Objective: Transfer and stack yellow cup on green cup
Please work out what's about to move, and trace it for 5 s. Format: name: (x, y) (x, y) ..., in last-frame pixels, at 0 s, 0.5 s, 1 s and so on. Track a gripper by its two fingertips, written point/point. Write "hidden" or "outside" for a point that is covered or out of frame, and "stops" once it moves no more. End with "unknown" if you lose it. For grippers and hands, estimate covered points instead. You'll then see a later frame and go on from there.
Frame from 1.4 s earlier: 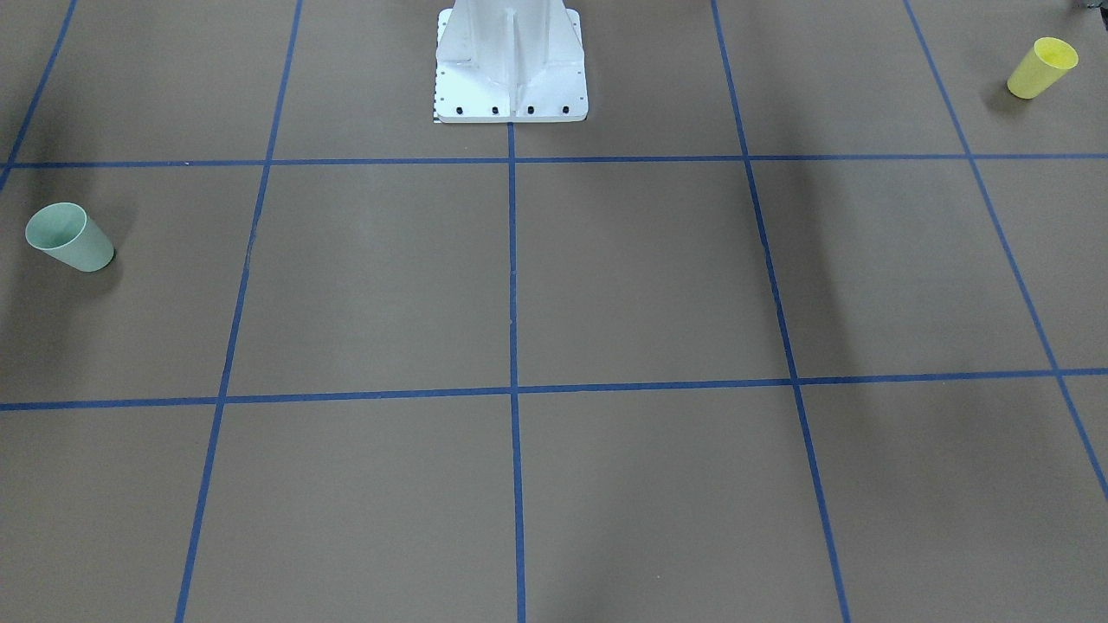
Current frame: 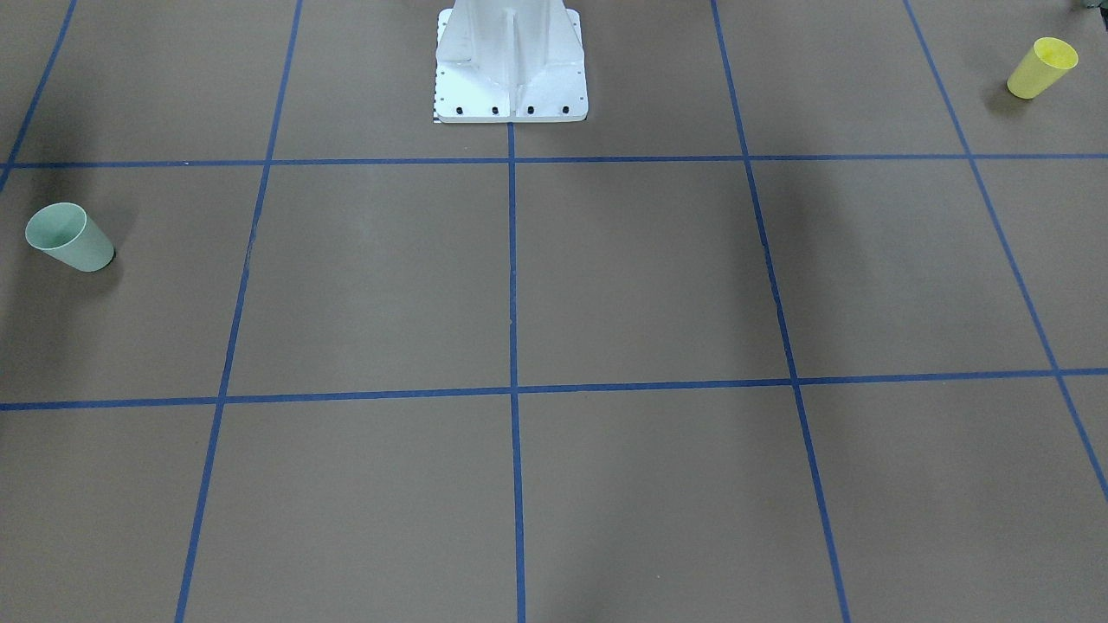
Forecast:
robot's left gripper: outside outside outside outside outside outside outside outside outside (1072, 89)/outside (1052, 71)/(1103, 95)

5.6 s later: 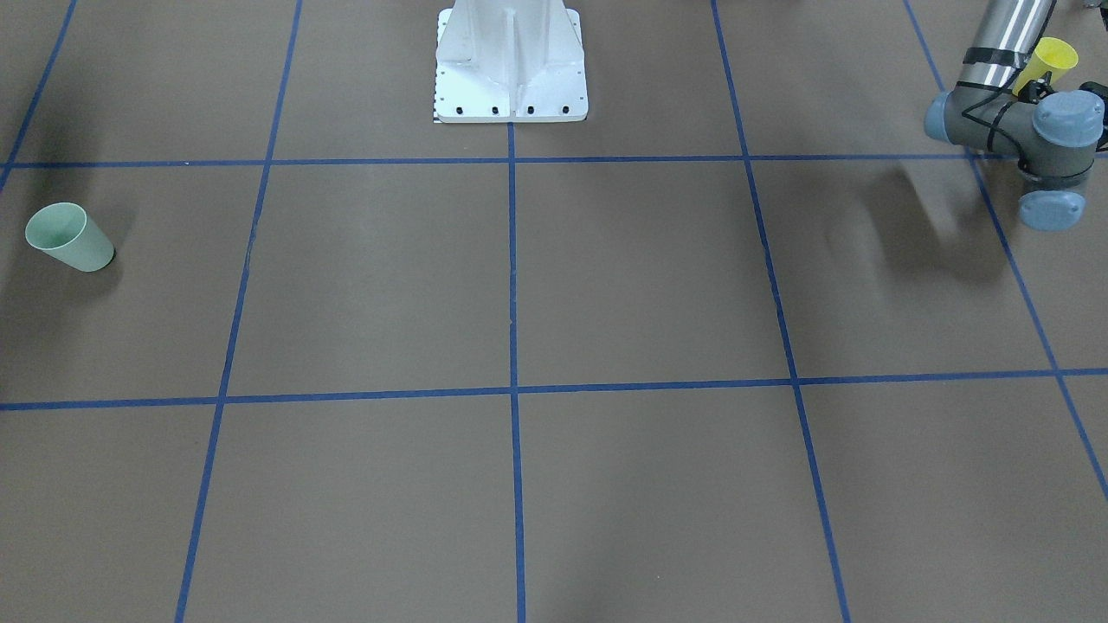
yellow cup: (1042, 67) (1042, 67) (1042, 67) (1044, 67) (1045, 66) (1046, 65) (1046, 64) (1075, 46) (1094, 35) hidden hidden
robot's left gripper: (1045, 77)/(1093, 97) (1034, 71)/(1082, 88) (1017, 70)/(1063, 84) (1013, 62)/(1059, 74) (1017, 58)/(1062, 69) (1016, 59)/(1059, 72) (1021, 56)/(1052, 67) (1050, 38)/(1081, 51) outside outside outside

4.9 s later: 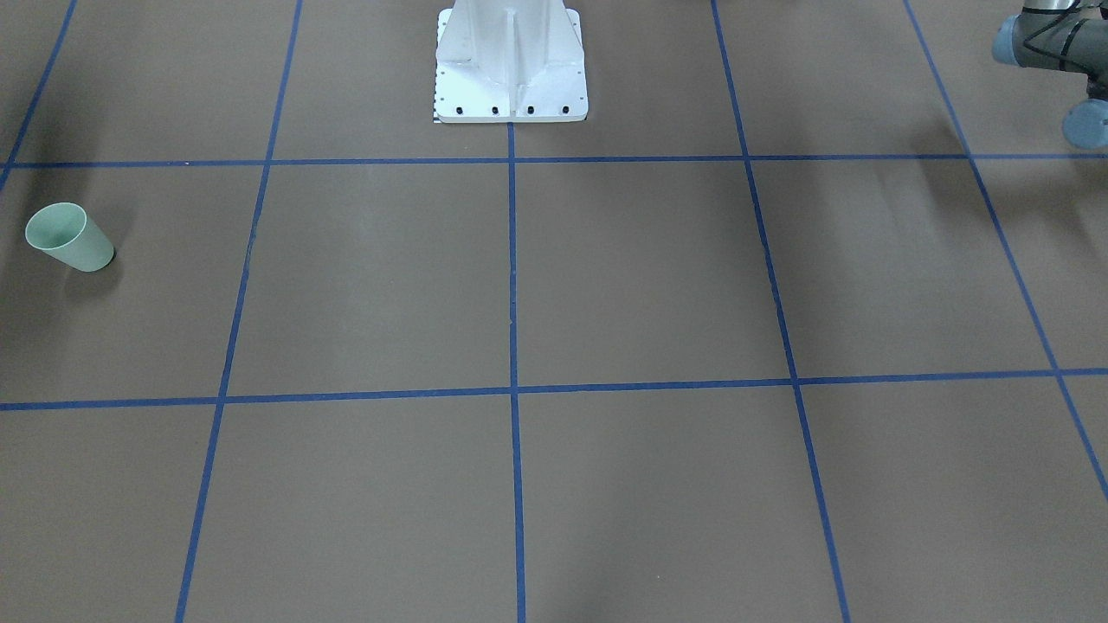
yellow cup: hidden hidden hidden hidden hidden hidden hidden hidden hidden (745, 232) (678, 228)
robot's left gripper: outside outside outside outside outside outside outside outside (934, 298)/(888, 249) (718, 269)/(697, 220) (641, 270)/(629, 223)
robot's right gripper: outside outside outside outside outside outside outside outside outside outside (209, 234)/(142, 271)

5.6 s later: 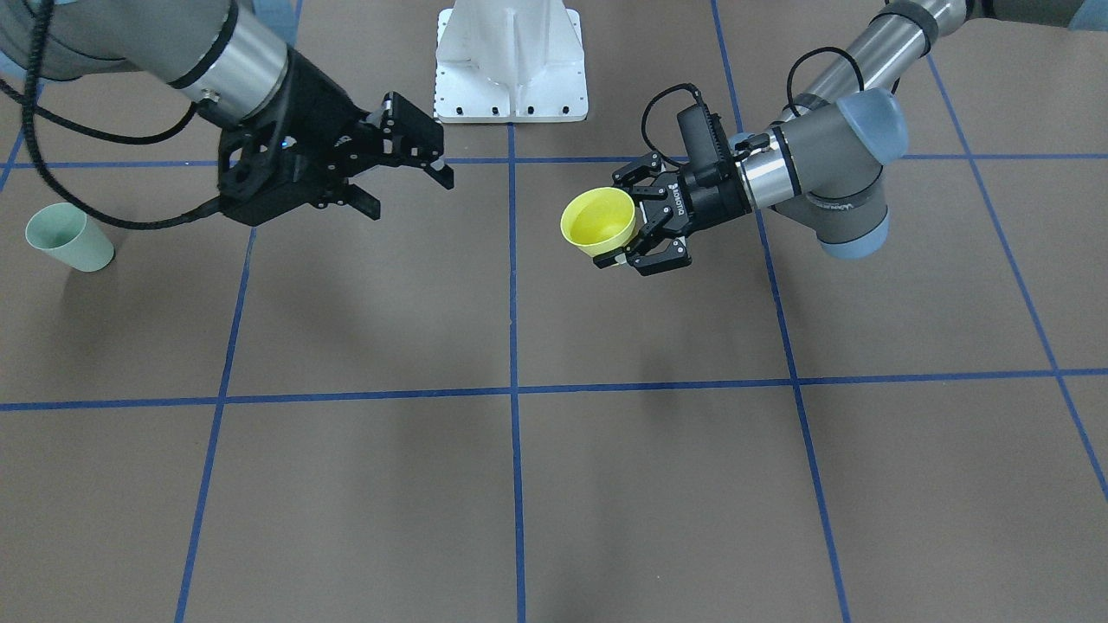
yellow cup: (599, 223) (586, 213) (574, 204) (561, 194) (561, 194) (559, 191) (549, 188) (536, 185) (497, 201) (411, 249) (319, 292)
robot's left gripper: (597, 261)/(588, 217) (571, 254)/(562, 212) (558, 233)/(550, 192) (556, 228)/(548, 187) (556, 228)/(548, 187) (554, 225)/(546, 184) (549, 217)/(543, 177) (549, 216)/(542, 174) (559, 228)/(548, 173) (578, 268)/(557, 210) (656, 357)/(617, 300)
robot's right gripper: (449, 181)/(382, 211) (551, 164)/(480, 186) (571, 179)/(500, 197) (558, 190)/(489, 206) (559, 191)/(492, 206) (556, 192)/(503, 207) (535, 196)/(529, 198) (517, 199)/(512, 201) (491, 204)/(488, 205) (419, 252)/(416, 252) (297, 303)/(293, 303)

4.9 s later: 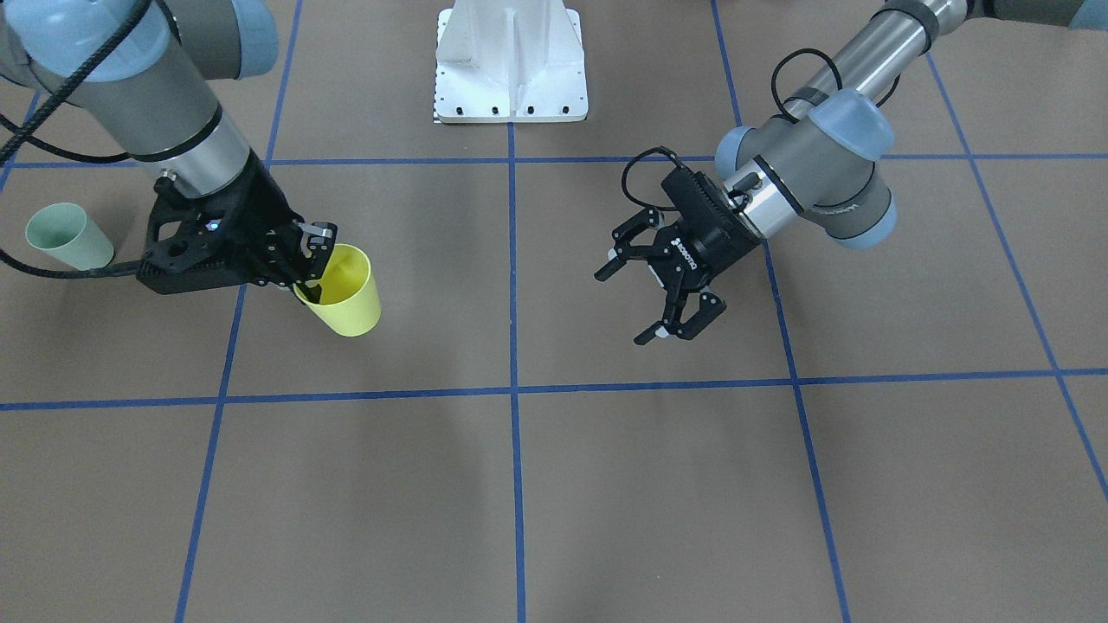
yellow cup: (341, 289) (220, 306) (117, 312) (44, 298) (17, 275) (6, 249) (2, 223) (3, 198) (16, 193) (36, 201) (46, 209)
robot's left gripper: (637, 339)/(601, 281) (764, 420)/(707, 368) (947, 448)/(872, 408) outside/(1044, 390) outside outside outside outside stops
robot's right gripper: (321, 296)/(317, 296) (193, 322)/(188, 322) (81, 324)/(77, 325) outside outside outside outside outside outside (10, 214)/(7, 214) (21, 212)/outside

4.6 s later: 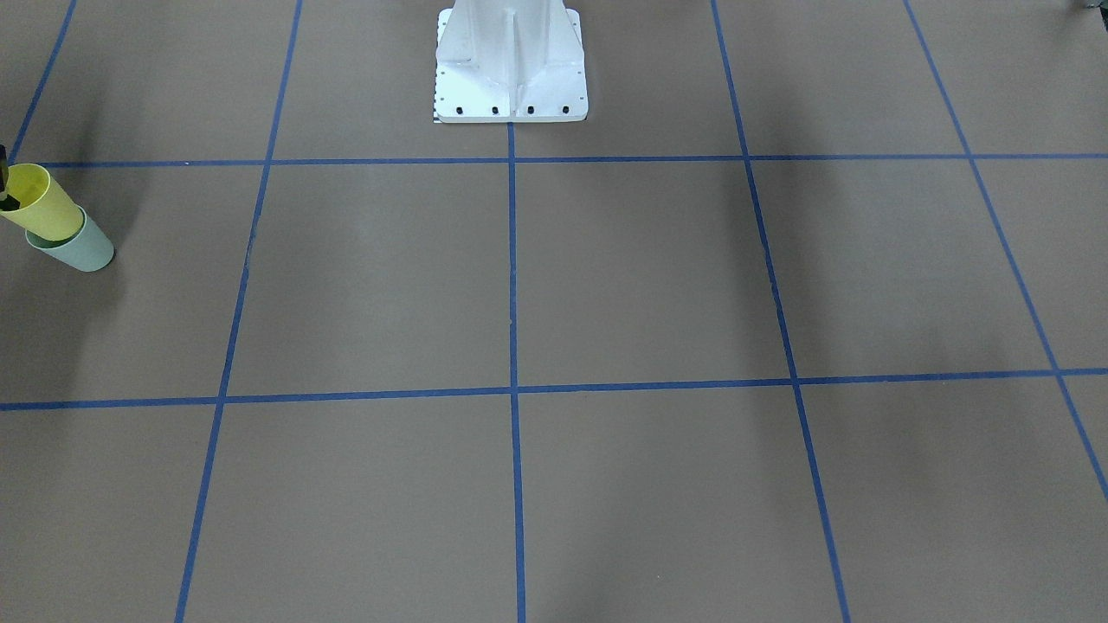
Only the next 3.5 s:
yellow cup: (42, 202) (48, 212) (54, 222) stops
robot's right gripper: (11, 214)/(8, 215) (26, 211)/outside (7, 212)/outside outside outside outside outside outside

